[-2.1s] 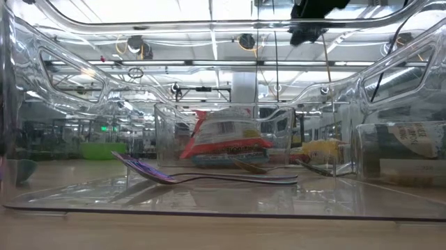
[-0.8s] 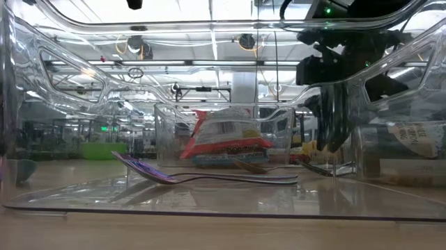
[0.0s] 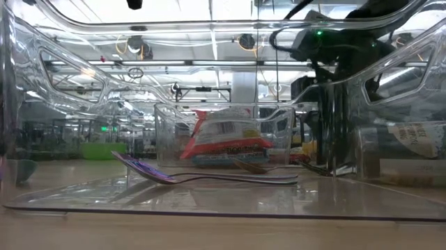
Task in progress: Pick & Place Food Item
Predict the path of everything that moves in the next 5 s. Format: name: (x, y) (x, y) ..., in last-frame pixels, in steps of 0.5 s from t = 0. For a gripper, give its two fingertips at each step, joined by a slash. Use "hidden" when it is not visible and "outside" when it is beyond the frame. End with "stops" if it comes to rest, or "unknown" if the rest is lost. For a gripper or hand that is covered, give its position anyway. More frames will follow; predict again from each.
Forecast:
white-handled spoon: (287, 167) (287, 167) (287, 167) (284, 166) (280, 149) (273, 89) (268, 37) (273, 11) (268, 16) (237, 43) (206, 70)
robot's right gripper: (325, 164)/(316, 163) (332, 177)/(324, 176) (332, 178)/(325, 176) (329, 178)/(327, 177) (322, 148)/(321, 148) (308, 100)/(308, 101) (277, 30)/(276, 31) (269, 8)/(268, 11) outside (240, 15)/(239, 19) (248, 71)/(247, 74)

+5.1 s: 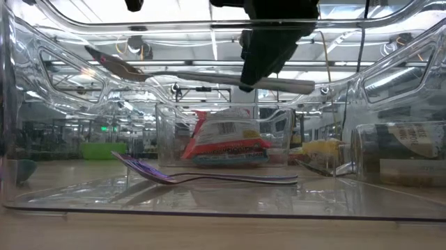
white-handled spoon: (200, 75) (216, 123) (226, 145) (215, 161) (197, 170) stops
iridescent rainbow spoon: (199, 176) (199, 176) (199, 176) (198, 177) (188, 181) stops
iridescent purple spoon: (197, 173) (197, 173) (197, 173) (188, 173) (174, 173) stops
robot's right gripper: (247, 76)/(247, 78) (259, 114)/(259, 116) (270, 133)/(269, 134) (271, 147)/(270, 149) (255, 132)/(252, 142) (212, 18)/(214, 41) outside outside outside outside outside

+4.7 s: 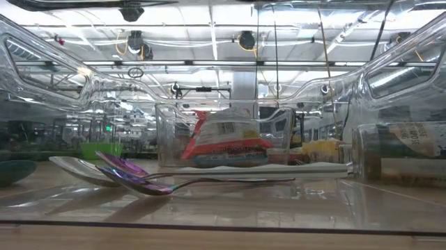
robot's left gripper: outside outside outside outside outside outside outside outside outside (178, 2)/outside (177, 5)/outside
robot's right gripper: outside outside outside outside outside outside outside/(277, 10) (306, 77)/(310, 83) (313, 123)/(318, 127) (318, 145)/(322, 147) (320, 148)/(322, 149)

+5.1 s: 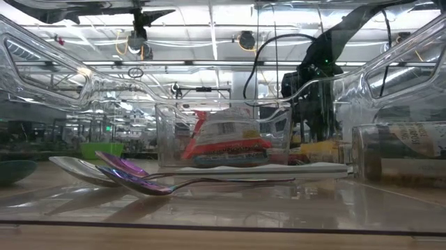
yellow ramen packet: (319, 152) (320, 142) (305, 100) (278, 53) (271, 42) (274, 38) (274, 37) (271, 36) (267, 37) (266, 37) (263, 39)
robot's left gripper: (177, 5)/outside (176, 5)/outside (184, 8)/outside (230, 9)/outside (250, 26)/(258, 11) (248, 35)/(256, 21) (251, 31)/(259, 15) (251, 30)/(259, 14) (251, 33)/(258, 17) (252, 30)/(255, 24) (251, 31)/(252, 31)
robot's right gripper: (321, 148)/(321, 149) (323, 128)/(323, 128) (312, 75)/(312, 75) (285, 23)/(285, 23) (279, 15)/(279, 15) (278, 8)/(278, 8) (278, 7)/(278, 7) (273, 6)/(273, 6) (267, 7)/(267, 7) stops

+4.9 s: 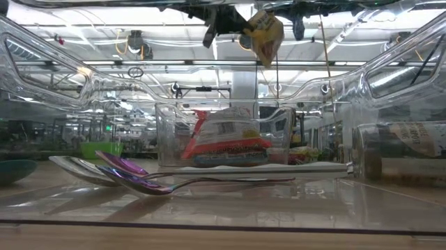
yellow ramen packet: (265, 37) (254, 43) (226, 58) (211, 76) (208, 91) (209, 102) (209, 112) (200, 120) (191, 128) (190, 132) (190, 132)
robot's left gripper: (252, 30)/(252, 29) (241, 33)/(242, 33) (209, 37)/(209, 37) (194, 51)/(194, 51) (196, 79)/(196, 79) (197, 86)/(197, 86) (190, 95)/(191, 94) (197, 75)/(200, 65) (206, 83)/(211, 79) (200, 113)/(203, 111) (217, 49)/(222, 39)
robot's right gripper: (267, 7)/(267, 7) (267, 2)/(267, 6) outside/(267, 10) outside/(267, 11) outside/(267, 13) (267, 11)/(267, 25) (265, 9)/(265, 23) (265, 7)/(264, 22) (264, 5)/(264, 20) stops

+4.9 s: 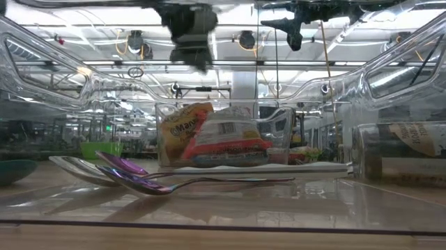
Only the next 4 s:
robot's left gripper: (206, 76)/(211, 69) outside outside stops
robot's right gripper: (263, 3)/(262, 18) (263, 6)/(261, 22) outside/(268, 9) outside/(268, 9) outside/(269, 7) outside/(269, 4) outside/(270, 1) outside/(270, 1) outside/(268, 2)

